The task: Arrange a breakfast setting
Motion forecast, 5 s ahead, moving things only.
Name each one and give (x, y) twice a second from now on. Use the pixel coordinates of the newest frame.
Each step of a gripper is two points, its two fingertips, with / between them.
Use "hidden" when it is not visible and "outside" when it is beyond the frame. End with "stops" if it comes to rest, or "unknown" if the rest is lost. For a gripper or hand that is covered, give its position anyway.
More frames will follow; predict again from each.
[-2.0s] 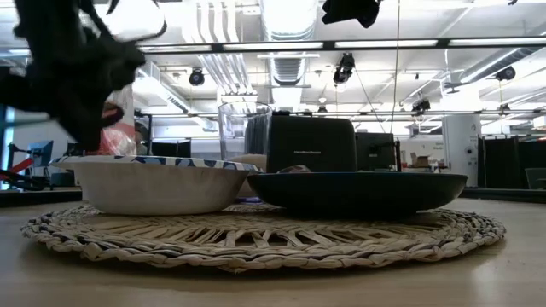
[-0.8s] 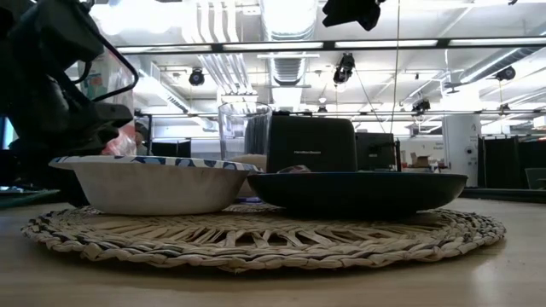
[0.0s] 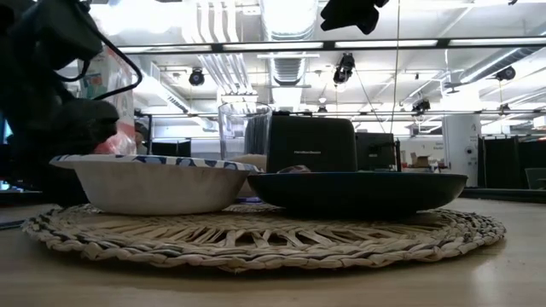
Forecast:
pale paper napkin: hidden hidden hidden hidden hidden hidden hidden hidden hidden (115, 186) (147, 175)
robot's left gripper: (77, 215)/(85, 211) (97, 160)/(102, 159) (117, 152)/(122, 152) (143, 124)/(150, 122) (165, 121)/(168, 120) (169, 138)/(160, 136) (172, 155)/(163, 152) (161, 166)/(154, 160) (155, 169)/(149, 162) (142, 172)/(142, 172) (155, 164)/(155, 164)
robot's right gripper: (326, 14)/(326, 24) (325, 24)/(327, 31) (326, 36)/(330, 42) stops

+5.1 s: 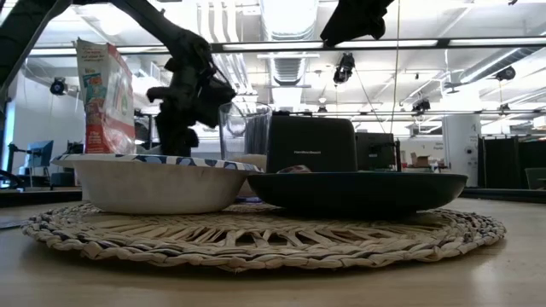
pale paper napkin: (155, 172) (196, 163) (204, 168) (212, 173) (218, 177) hidden hidden hidden hidden hidden hidden
robot's left gripper: (162, 161)/(162, 161) (207, 145)/(207, 145) (228, 143)/(228, 143) (228, 144)/(228, 144) (228, 153)/(228, 153) (224, 154)/(226, 154) (220, 129)/(224, 128) (199, 113)/(202, 112) (189, 127)/(192, 127) (187, 125)/(189, 125) (164, 124)/(165, 122)

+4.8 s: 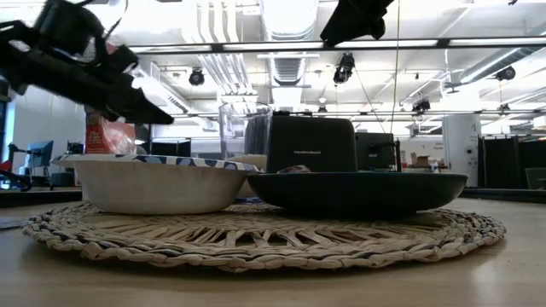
robot's left gripper: (174, 121)/(176, 120) (155, 127)/(155, 125) (151, 112)/(149, 108) (150, 100)/(148, 96) (151, 105)/(149, 100) stops
robot's right gripper: (325, 35)/(329, 41) (325, 35)/(329, 41) (325, 35)/(329, 41) (325, 35)/(329, 41) (325, 35)/(329, 41) (358, 63)/(361, 67) (378, 54)/(380, 61) (402, 63)/(402, 70) (413, 68)/(413, 72) (418, 62)/(418, 64) (418, 62)/(418, 65)

